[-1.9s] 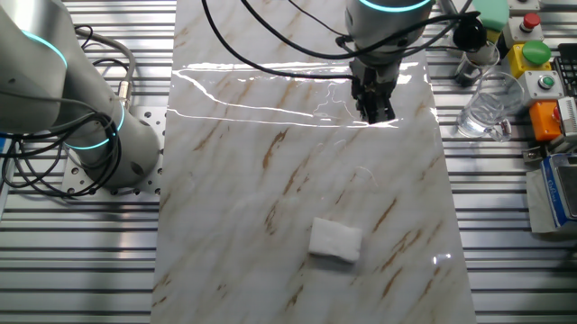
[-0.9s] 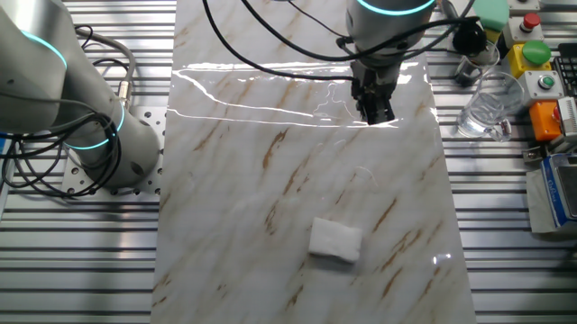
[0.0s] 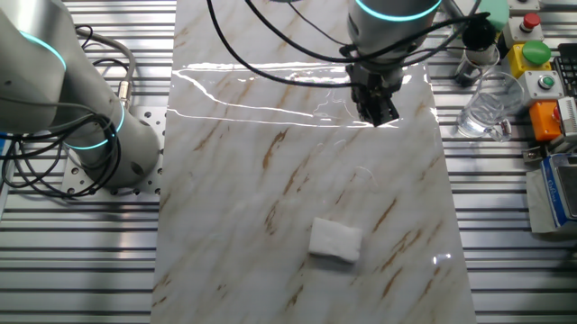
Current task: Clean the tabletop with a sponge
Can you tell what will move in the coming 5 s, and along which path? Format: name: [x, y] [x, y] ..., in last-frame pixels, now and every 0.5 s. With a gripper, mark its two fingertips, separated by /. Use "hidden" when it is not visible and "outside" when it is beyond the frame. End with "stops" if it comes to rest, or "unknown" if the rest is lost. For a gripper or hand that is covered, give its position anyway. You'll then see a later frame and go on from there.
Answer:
gripper: [365, 118]/[365, 118] [365, 118]/[365, 118] [365, 117]/[365, 117] [365, 117]/[365, 117] [365, 118]/[365, 118] [365, 126]/[365, 126] [359, 172]/[359, 172] [355, 209]/[355, 209] stops

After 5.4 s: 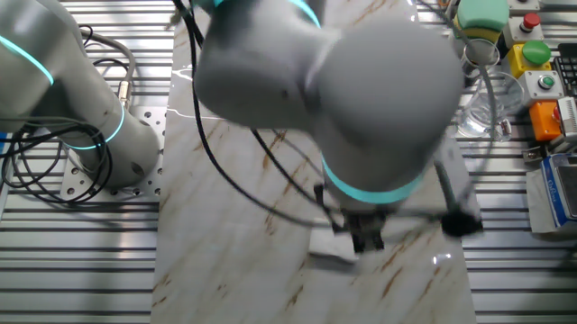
gripper: [357, 229]/[357, 229] [349, 252]/[349, 252] [342, 241]/[342, 241] [340, 236]/[340, 236] [337, 236]/[337, 236] [337, 236]/[337, 236] [336, 236]/[336, 236] [335, 237]/[335, 237] [337, 237]/[337, 237] [336, 236]/[336, 236] [339, 226]/[342, 236]

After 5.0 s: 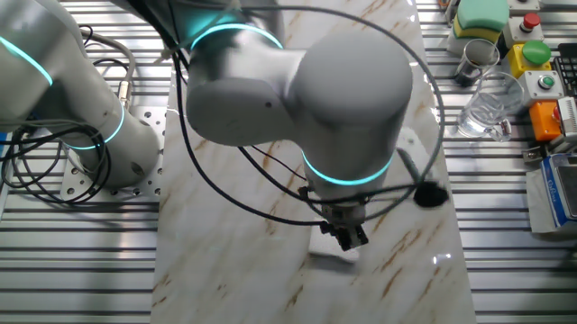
gripper: [339, 226]/[342, 236] [344, 209]/[348, 238] [345, 199]/[353, 246] [341, 203]/[358, 251] [343, 212]/[356, 252] [345, 217]/[349, 257] [347, 220]/[345, 260] [348, 222]/[345, 262] [347, 224]/[343, 263] [342, 223]/[338, 262] [340, 222]/[336, 261]

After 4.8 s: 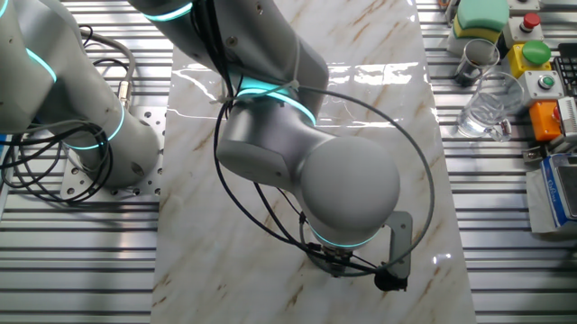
white sponge: [335, 239] [335, 239] [335, 239] [335, 238] [336, 237] [337, 236] [338, 234] [343, 229] [348, 226] [355, 225] [367, 222]
gripper: [341, 222]/[337, 261] [339, 223]/[335, 259] [338, 232]/[336, 251] [338, 236]/[338, 239] [340, 233]/[340, 235] [342, 229]/[341, 231] [342, 229]/[342, 231] [344, 228]/[344, 230] [346, 227]/[346, 229] [351, 227]/[351, 229] [362, 225]/[363, 228]

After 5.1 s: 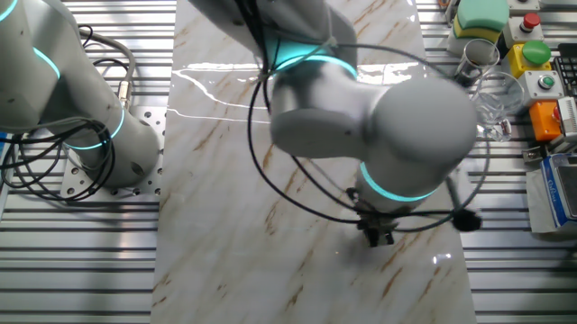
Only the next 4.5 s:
white sponge: [370, 221] [382, 214] [380, 208] [380, 209] [380, 209] [380, 210] [384, 209] [389, 205] stops
gripper: [365, 225]/[366, 227] [380, 220]/[381, 223] [372, 211]/[373, 214] [373, 212]/[373, 214] [374, 211]/[375, 213] [373, 211]/[374, 213] [376, 212]/[377, 214] [388, 201]/[389, 203] stops

